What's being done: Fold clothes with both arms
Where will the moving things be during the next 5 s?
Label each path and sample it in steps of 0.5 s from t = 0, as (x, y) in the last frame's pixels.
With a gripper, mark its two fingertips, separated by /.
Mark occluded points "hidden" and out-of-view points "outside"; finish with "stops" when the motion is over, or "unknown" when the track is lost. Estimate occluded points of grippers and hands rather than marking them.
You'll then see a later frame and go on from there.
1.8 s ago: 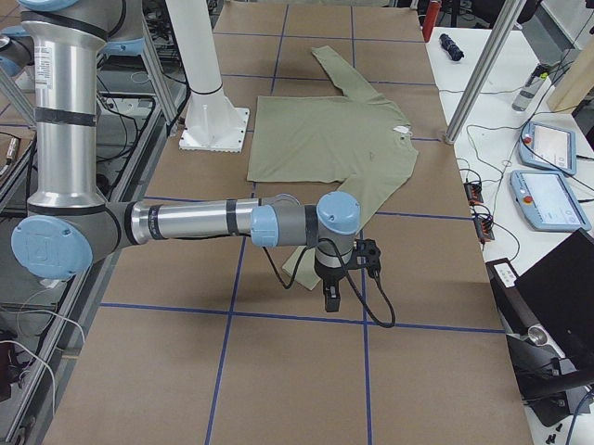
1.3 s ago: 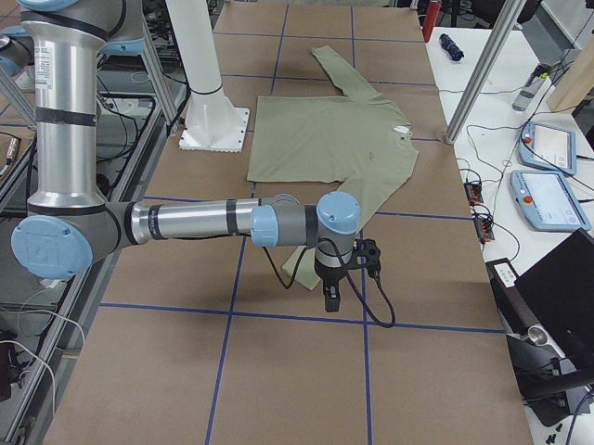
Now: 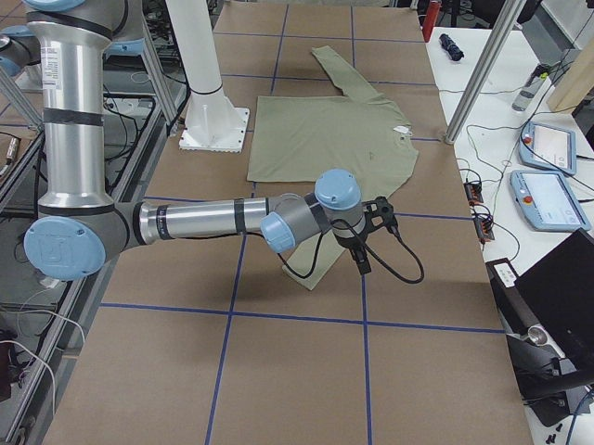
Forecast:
robot's right gripper: (352, 238)/(362, 267) (337, 235)/(338, 261) (323, 261)/(322, 283) (321, 267)/(320, 286) (318, 270)/(317, 288) (316, 272)/(315, 290) (315, 275)/(314, 290) (317, 276)/(317, 277) (324, 247)/(324, 248) (347, 198)/(347, 199) (366, 141)/(366, 141)

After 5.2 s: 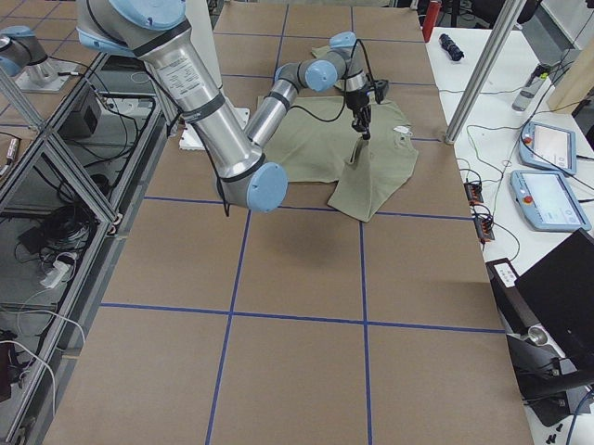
robot's left gripper: outside outside outside outside outside outside outside/(350, 7) (340, 19)/(332, 27) (327, 34)/(317, 43) (321, 44)/(311, 52) (318, 48)/(311, 54)
robot's right gripper: (372, 125)/(372, 126) (376, 94)/(376, 95) (365, 77)/(365, 78) (361, 76)/(361, 77) (360, 66)/(360, 72) (369, 62)/(368, 74) (387, 93)/(388, 108) (382, 140)/(388, 159) (356, 173)/(359, 195) stops

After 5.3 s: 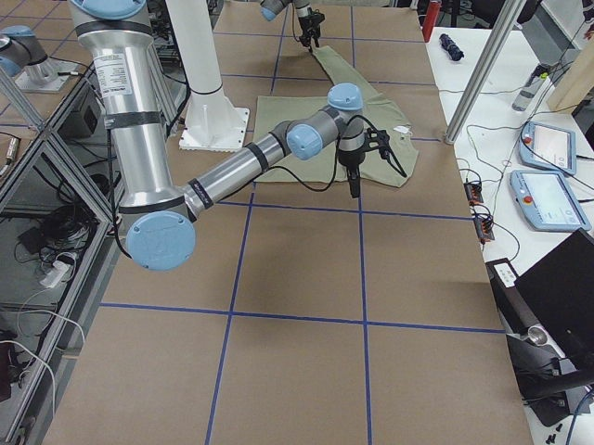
robot's left gripper: (317, 50)/(311, 54) (314, 51)/(313, 53) (319, 50)/(318, 50) (347, 48)/(347, 48) (375, 53)/(375, 54) (380, 73)/(380, 73) (371, 108)/(371, 108) (353, 139)/(353, 139) (350, 141)/(345, 145) (357, 116)/(350, 125) (369, 66)/(362, 75)
robot's right gripper: (353, 175)/(356, 197) (353, 175)/(356, 196) (354, 176)/(356, 197) (354, 180)/(356, 202) (352, 185)/(354, 206) (353, 185)/(355, 206) (353, 183)/(355, 205) (353, 183)/(355, 205) (353, 182)/(356, 204) (364, 164)/(369, 184) (369, 140)/(376, 158)

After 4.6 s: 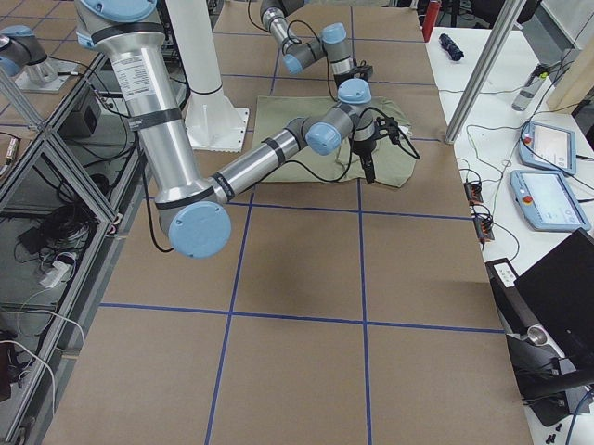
robot's left gripper: (361, 103)/(353, 113) (371, 61)/(363, 70) (370, 53)/(361, 59) stops
robot's right gripper: (367, 159)/(373, 178) (368, 134)/(374, 150) (354, 127)/(359, 137) (345, 138)/(350, 143) (345, 140)/(349, 144) (345, 144)/(348, 147) (344, 144)/(347, 147) (345, 146)/(345, 146) (354, 147)/(355, 147) (371, 166)/(371, 166) (374, 172)/(377, 175)

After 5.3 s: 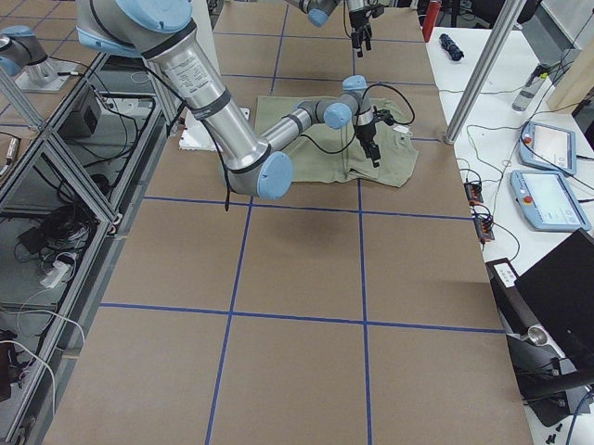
robot's left gripper: (368, 52)/(360, 59) (365, 54)/(362, 59) (357, 57)/(355, 61) (331, 64)/(328, 68) (306, 77)/(305, 82) (280, 83)/(281, 87) (266, 89)/(266, 94) (261, 94)/(261, 99) (262, 97)/(262, 102) stops
robot's right gripper: (369, 155)/(375, 164) (359, 126)/(365, 142) (346, 130)/(348, 148) (324, 142)/(321, 161) (295, 145)/(291, 163) (281, 151)/(277, 171) stops

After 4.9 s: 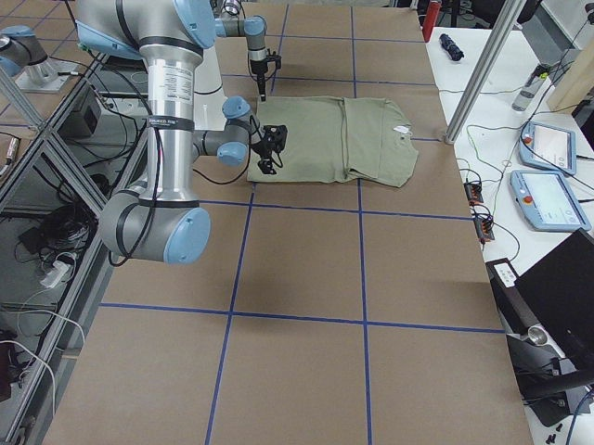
olive green long-sleeved shirt: (331, 141) (331, 141) (331, 140) (331, 140) (331, 140) (331, 140) (329, 138) (323, 132) (330, 134) (338, 136) (343, 138)
robot's left gripper: (264, 98)/(264, 103) (263, 101)/(263, 102) (265, 98)/(265, 99) (266, 95)/(266, 96) (266, 95)/(266, 96) (266, 95)/(266, 96) (265, 94)/(265, 94) (254, 65)/(254, 66) (265, 65)/(265, 65) (308, 74)/(308, 74) (349, 67)/(349, 67)
robot's right gripper: (279, 154)/(275, 174) (279, 154)/(275, 173) (271, 155)/(265, 172) (262, 164)/(255, 178) (259, 167)/(253, 181) (259, 170)/(255, 179) (257, 169)/(257, 170) (245, 140)/(244, 140) (255, 127)/(255, 127) (299, 126)/(299, 127) (346, 136)/(346, 137)

